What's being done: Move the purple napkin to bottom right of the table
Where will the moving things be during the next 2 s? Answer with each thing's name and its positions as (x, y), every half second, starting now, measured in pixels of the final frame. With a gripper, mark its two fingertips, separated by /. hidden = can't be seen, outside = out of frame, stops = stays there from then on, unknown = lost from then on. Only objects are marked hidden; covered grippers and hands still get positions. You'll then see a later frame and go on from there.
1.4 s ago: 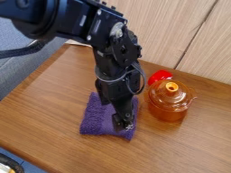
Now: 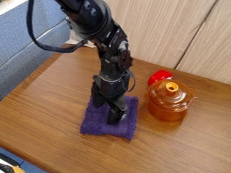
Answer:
purple napkin: (110, 116) (120, 130) (127, 144) (130, 157) (133, 170)
black robot gripper: (97, 106)/(112, 123) (107, 117)/(121, 138) (113, 129)/(127, 151) (116, 140)/(128, 162) (118, 152)/(129, 172)

